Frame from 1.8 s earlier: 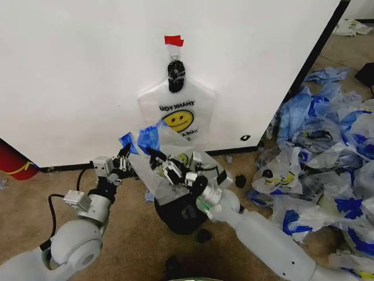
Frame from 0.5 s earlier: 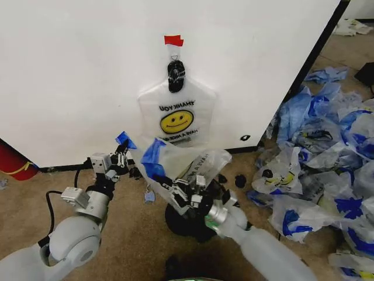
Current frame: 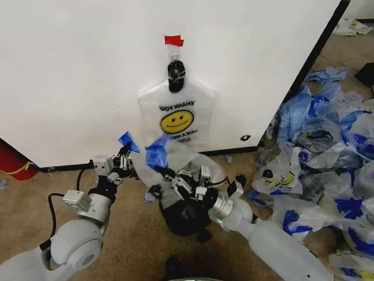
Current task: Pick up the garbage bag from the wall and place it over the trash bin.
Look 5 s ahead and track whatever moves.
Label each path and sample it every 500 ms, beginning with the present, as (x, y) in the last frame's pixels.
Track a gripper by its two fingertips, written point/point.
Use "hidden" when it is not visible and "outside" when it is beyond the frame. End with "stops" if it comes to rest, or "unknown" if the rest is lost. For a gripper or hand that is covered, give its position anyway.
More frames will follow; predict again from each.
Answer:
plastic bag with blue handles: (172, 169) (175, 172) (175, 176) (172, 169) (168, 165) (167, 164) (167, 164) (166, 166) (166, 168) stops
robot's left gripper: (129, 142)/(129, 142) (133, 154)/(133, 154) (132, 156)/(132, 156) (132, 142)/(133, 142) (131, 132)/(131, 132) (129, 131)/(129, 131) (130, 133)/(130, 133) (130, 135)/(130, 135) (130, 136)/(131, 136) stops
robot's right gripper: (159, 168)/(159, 168) (163, 161)/(163, 161) (171, 168)/(171, 168) (170, 175)/(170, 175) (155, 178)/(155, 178) (142, 181)/(142, 181) (138, 179)/(138, 179) (146, 186)/(146, 186) (135, 191)/(135, 191) (158, 189)/(158, 189) (142, 193)/(142, 193)

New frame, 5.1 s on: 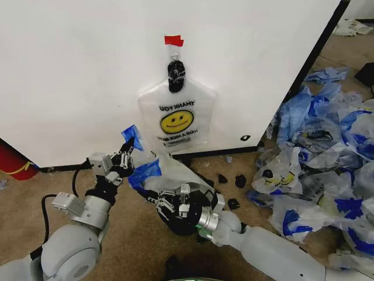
plastic bag with blue handles: (167, 169) (170, 170) (172, 172) (174, 173) (177, 174) (180, 176) (182, 178) (181, 182) (183, 186) (190, 191) (191, 201)
robot's left gripper: (132, 138)/(132, 138) (133, 140)/(133, 140) (133, 141)/(133, 141) (134, 149)/(134, 149) (136, 153)/(136, 153) (141, 159)/(141, 159) (142, 172)/(142, 172) (142, 181)/(142, 181) (143, 189)/(143, 189) (144, 196)/(144, 197) (146, 206)/(146, 206)
robot's right gripper: (141, 192)/(141, 192) (154, 193)/(154, 194) (172, 188)/(172, 188) (187, 175)/(187, 175) (197, 170)/(197, 170) (214, 166)/(214, 166) (209, 177)/(209, 177) (208, 193)/(208, 193) (217, 204)/(217, 204) (234, 211)/(234, 211) (233, 222)/(233, 222)

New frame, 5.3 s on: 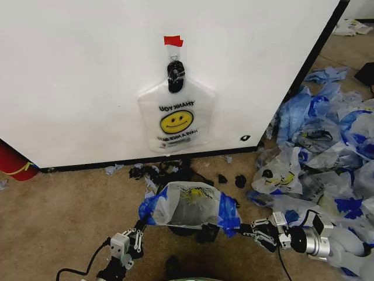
plastic bag with blue handles: (191, 207) (191, 211) (191, 215) (189, 215) (190, 214) (189, 213) (189, 214) (189, 215) (190, 214) (192, 212) (193, 210)
robot's left gripper: (147, 214)/(147, 214) (149, 220)/(149, 220) (150, 225)/(150, 225) (153, 229)/(153, 229) (153, 230)/(153, 230) (146, 219)/(146, 219) (144, 223)/(144, 223) (146, 230)/(146, 230) (150, 231)/(150, 231) (149, 228)/(149, 228) (151, 225)/(151, 225)
robot's right gripper: (234, 227)/(234, 227) (233, 231)/(233, 231) (231, 230)/(231, 230) (228, 229)/(228, 229) (230, 222)/(230, 222) (232, 227)/(232, 227) (233, 230)/(233, 230) (232, 227)/(232, 228) (233, 218)/(233, 219) (233, 212)/(233, 212) (234, 203)/(233, 203)

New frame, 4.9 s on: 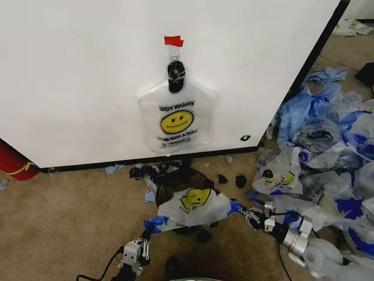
robot's left gripper: (150, 226)/(151, 226) (150, 224)/(151, 224) (152, 219)/(152, 219) (152, 213)/(158, 215) (145, 224)/(163, 231) (139, 222)/(162, 229) (141, 221)/(165, 228) (142, 216)/(164, 222) (143, 217)/(165, 224) (145, 220)/(165, 227) (147, 220)/(162, 225)
robot's right gripper: (233, 204)/(233, 204) (230, 204)/(230, 204) (230, 202)/(230, 202) (230, 201)/(229, 202) (234, 198)/(228, 205) (240, 197)/(231, 210) (239, 195)/(230, 206) (232, 199)/(229, 203) stops

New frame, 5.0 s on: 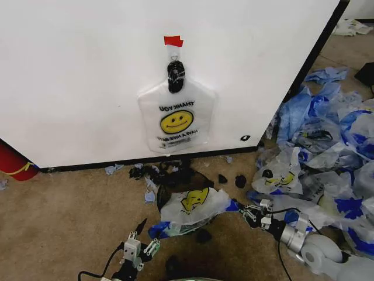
robot's left gripper: (147, 220)/(162, 225) (153, 223)/(155, 224) (154, 214)/(154, 214) (154, 212)/(155, 212) (152, 211)/(152, 211) (149, 209)/(159, 211) (144, 210)/(165, 216) (138, 215)/(160, 221) (138, 219)/(161, 226) (139, 222)/(163, 230) (139, 218)/(163, 226)
robot's right gripper: (231, 202)/(231, 202) (231, 202)/(231, 202) (232, 202)/(232, 202) (232, 201)/(232, 201) (228, 199)/(228, 199) (230, 197)/(227, 199) (238, 194)/(230, 205) (242, 190)/(233, 203) (245, 191)/(238, 207) (253, 188)/(248, 208) (263, 179)/(259, 200)

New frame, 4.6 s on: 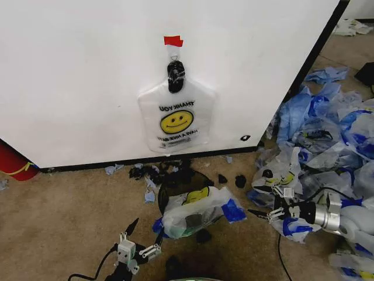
plastic bag with blue handles: (198, 212) (198, 212) (198, 212) (198, 212) (198, 212) (198, 212) (197, 208) (201, 207) (206, 211) (206, 204) (184, 198)
black round trash bin: (188, 201) (188, 201) (188, 201) (188, 201) (188, 201) (188, 201) (188, 199) (191, 199) (193, 205) (191, 209) (174, 203)
robot's left gripper: (139, 219)/(163, 227) (137, 215)/(162, 222) (123, 166)/(148, 172) (152, 158)/(173, 168) (175, 160)/(192, 174) (173, 163)/(186, 178) (174, 168)/(180, 175) (174, 179)/(174, 180) (174, 186)/(175, 186) (165, 196)/(166, 196) (147, 202)/(147, 202)
robot's right gripper: (255, 188)/(251, 208) (266, 171)/(261, 191) (286, 114)/(270, 123) (315, 136)/(293, 145) (326, 159)/(303, 168) (324, 164)/(301, 173) (320, 164)/(298, 174) (312, 164)/(290, 174) (303, 164)/(282, 174) (298, 166)/(278, 176) (294, 165)/(275, 176)

